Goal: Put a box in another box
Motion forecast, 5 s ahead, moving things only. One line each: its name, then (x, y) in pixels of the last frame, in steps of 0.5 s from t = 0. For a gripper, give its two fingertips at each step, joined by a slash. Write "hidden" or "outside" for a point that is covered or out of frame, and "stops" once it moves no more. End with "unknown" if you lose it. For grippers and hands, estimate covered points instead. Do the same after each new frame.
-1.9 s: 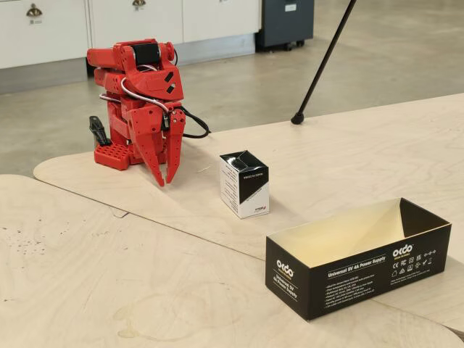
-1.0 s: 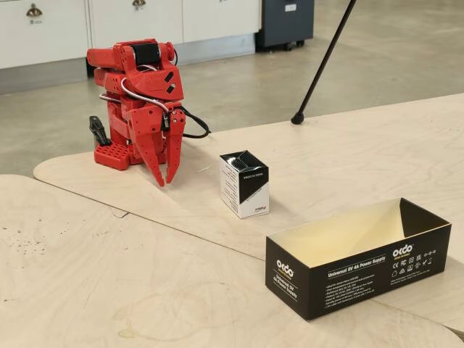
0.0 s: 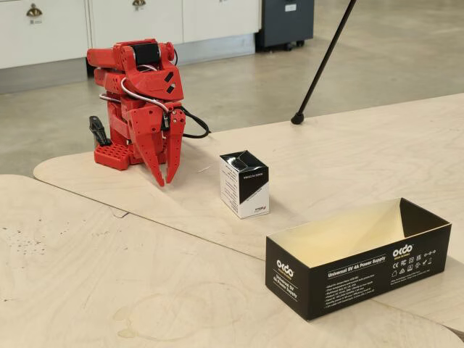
small black and white box: (244, 184) (244, 184) (244, 184) (244, 184) (244, 184) (244, 184) (244, 184) (250, 182) (254, 181) (256, 177) (257, 171)
red robot gripper: (162, 186)/(168, 183) (162, 186)/(168, 183) (158, 186)/(164, 183) (128, 183)/(151, 180) (138, 165)/(172, 153) (198, 131)/(243, 120) (229, 139)/(274, 127) (230, 161)/(273, 149) (224, 175)/(267, 164) (226, 172)/(266, 162) (230, 162)/(265, 153)

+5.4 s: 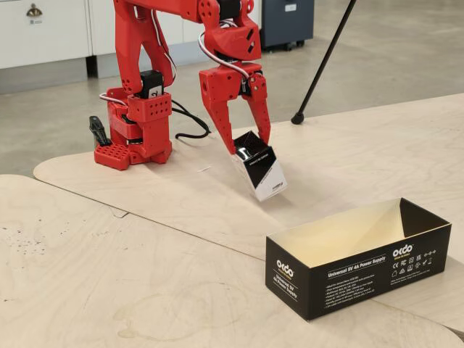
small black and white box: (259, 166) (285, 141) (311, 131) (330, 166) (341, 183) (350, 200) (351, 229) stops
red robot gripper: (233, 154)/(265, 146) (254, 131)/(289, 118) (276, 122)/(313, 105) (295, 156)/(329, 140) (306, 175)/(340, 159) (315, 190)/(352, 172) (307, 159)/(355, 130) (233, 109)/(268, 98) (180, 164)/(185, 160) (173, 173)/(179, 170) (167, 182)/(172, 179)

